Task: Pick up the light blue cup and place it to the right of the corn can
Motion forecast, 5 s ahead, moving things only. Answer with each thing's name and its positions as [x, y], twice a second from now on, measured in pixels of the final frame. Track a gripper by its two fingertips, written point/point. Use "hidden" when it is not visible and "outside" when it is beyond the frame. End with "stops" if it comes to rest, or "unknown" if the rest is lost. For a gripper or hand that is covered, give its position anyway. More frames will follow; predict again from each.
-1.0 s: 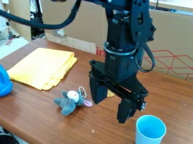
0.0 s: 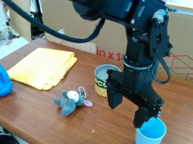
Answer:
light blue cup: [150, 135] [150, 135] [150, 135] [147, 134] [149, 123] [159, 103] [164, 98] [169, 98] [171, 97] [170, 97] [168, 97]
black robot gripper: [113, 109]/[137, 127] [119, 113]/[142, 130] [123, 117]/[146, 134] [130, 129]/[140, 134] [135, 117]/[142, 120] [144, 98]/[151, 101] [151, 94]/[157, 97] [156, 95]/[162, 97] [153, 93]/[163, 97] [139, 88]/[156, 98] [125, 84]/[149, 100]

